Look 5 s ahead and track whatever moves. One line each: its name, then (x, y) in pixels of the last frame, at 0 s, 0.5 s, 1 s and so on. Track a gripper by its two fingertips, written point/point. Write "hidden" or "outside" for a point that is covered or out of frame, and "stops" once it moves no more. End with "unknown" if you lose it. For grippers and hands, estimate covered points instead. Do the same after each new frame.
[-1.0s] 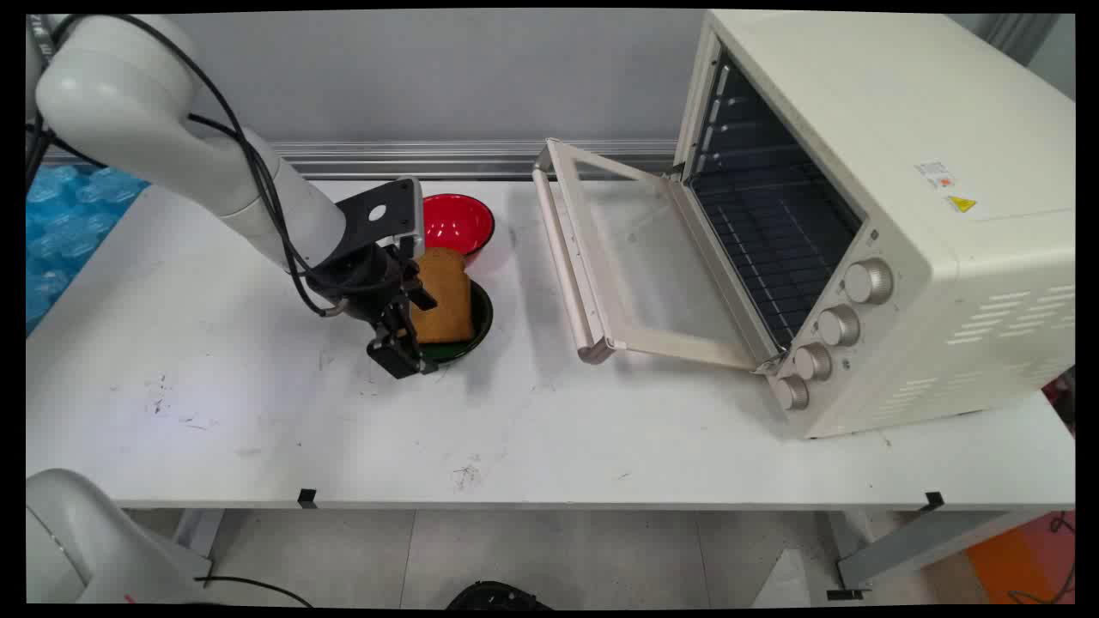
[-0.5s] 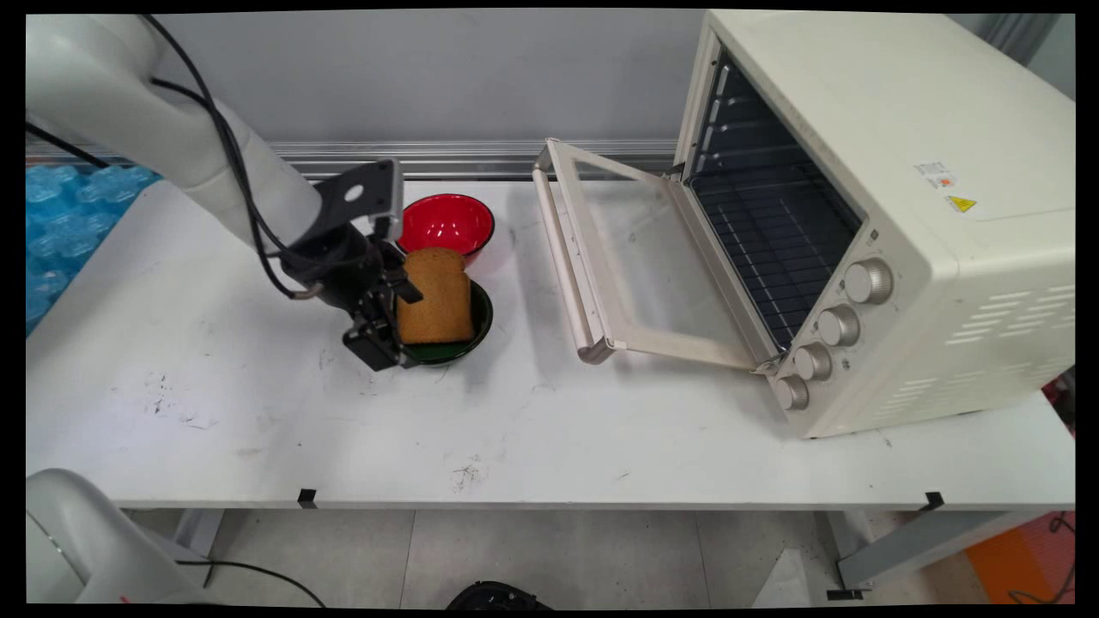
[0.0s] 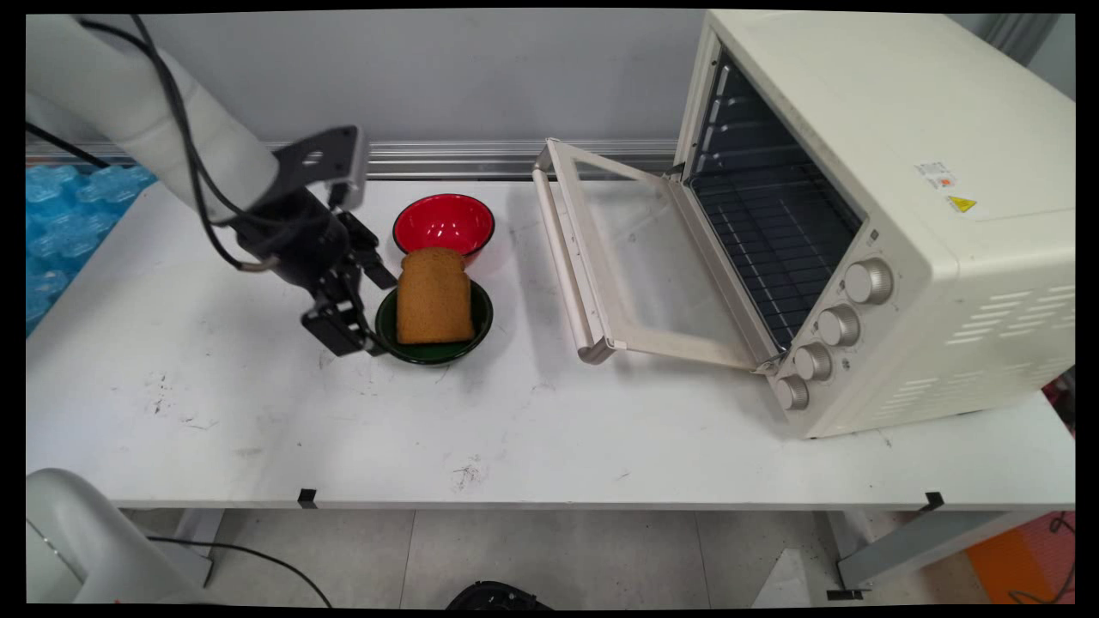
black robot gripper: (379, 350)/(392, 283) (348, 326)/(362, 257) (313, 295)/(331, 228) (302, 267)/(323, 201) (338, 240)/(349, 181) (387, 226)/(390, 172) (441, 236)/(438, 184) (480, 257)/(474, 204) (507, 275)/(499, 225) (527, 287)/(519, 241) (539, 285)/(534, 259)

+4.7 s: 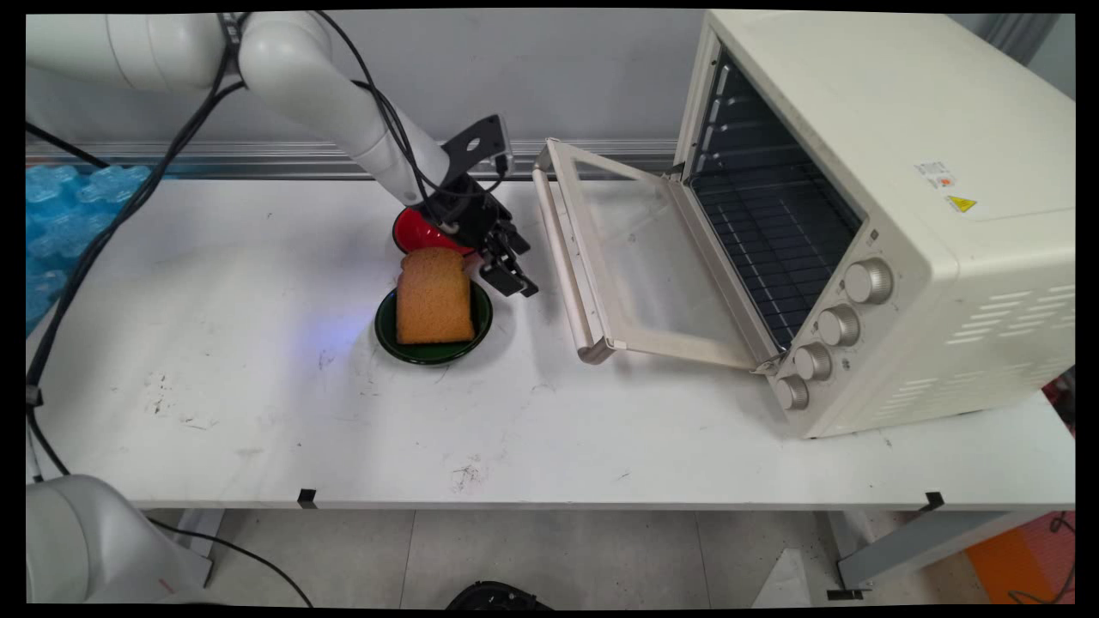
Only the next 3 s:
oven door with glass window: (642, 258) (642, 258) (642, 258) (647, 253) (653, 246) (670, 235) (688, 223)
black robot gripper: (534, 290)/(525, 247) (544, 280)/(542, 270) (552, 277)/(549, 270) (568, 266)/(565, 259) (586, 253)/(583, 246) (606, 226)/(603, 219) (626, 198)/(622, 191)

